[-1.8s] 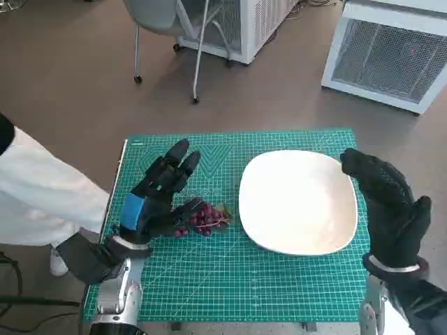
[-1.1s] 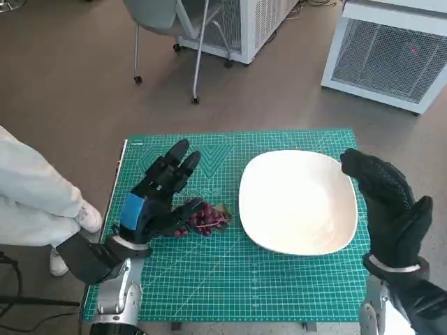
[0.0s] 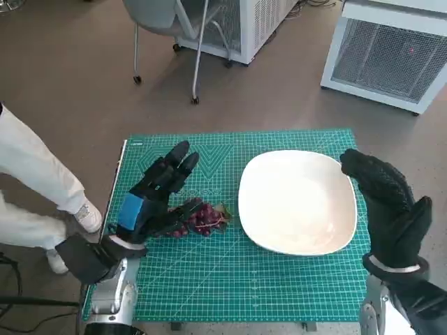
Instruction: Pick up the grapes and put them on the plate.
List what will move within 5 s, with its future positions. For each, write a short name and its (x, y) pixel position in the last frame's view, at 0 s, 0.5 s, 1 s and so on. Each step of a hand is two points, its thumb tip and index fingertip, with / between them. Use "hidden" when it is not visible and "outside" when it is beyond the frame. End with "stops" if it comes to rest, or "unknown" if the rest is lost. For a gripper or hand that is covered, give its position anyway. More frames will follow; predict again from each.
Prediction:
bunch of red grapes: (197, 217) (197, 217) (197, 217) (197, 217) (197, 217) (197, 217) hidden hidden (198, 208) stops
left black robot hand with blue tape: (200, 201)/(196, 155) (189, 221)/(198, 170) (188, 234)/(204, 180) (195, 234)/(213, 184) (199, 230)/(216, 187) (200, 227)/(213, 187) (200, 224)/(212, 187) (200, 221)/(212, 186) (201, 218)/(213, 187) (201, 218)/(213, 191) (201, 217)/(214, 193)

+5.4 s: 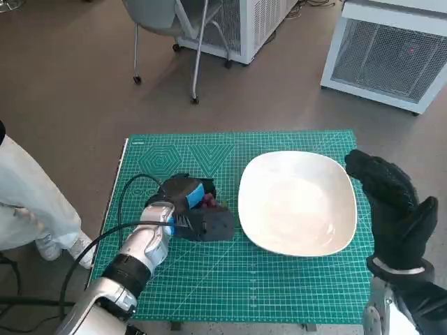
bunch of red grapes: (197, 207) (195, 205) (199, 200) (203, 194) (226, 194) (273, 196) (305, 191) (316, 190) (312, 194) (307, 205) (307, 214)
left black robot hand with blue tape: (200, 217)/(214, 193) (199, 215)/(214, 193) (201, 209)/(219, 186) (202, 204)/(223, 179) (224, 202)/(246, 178) (270, 202)/(293, 180) (302, 196)/(326, 175) (315, 197)/(341, 170) (313, 203)/(346, 166) (310, 208)/(346, 166) (302, 195)/(338, 145)
right black-gloved robot hand: (432, 198)/(349, 157) (432, 198)/(349, 156) (432, 198)/(348, 156) (432, 198)/(348, 156) (431, 198)/(348, 156) (433, 200)/(349, 157) (439, 205)/(353, 160) (445, 210)/(358, 162) stops

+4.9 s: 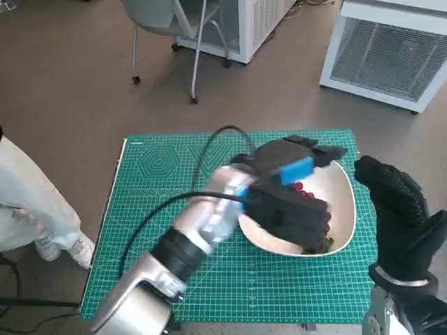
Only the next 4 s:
left black robot hand with blue tape: (307, 198)/(346, 150) (284, 184)/(306, 126) (223, 169)/(230, 121) (204, 175)/(210, 126) (193, 179)/(198, 129) (190, 181)/(197, 131) (187, 185)/(195, 133) (184, 187)/(191, 135) (185, 191)/(193, 139)
right black-gloved robot hand: (444, 211)/(358, 163) (441, 211)/(356, 164) (441, 209)/(356, 161) (434, 205)/(351, 160) (430, 203)/(348, 159) (432, 202)/(349, 159) stops

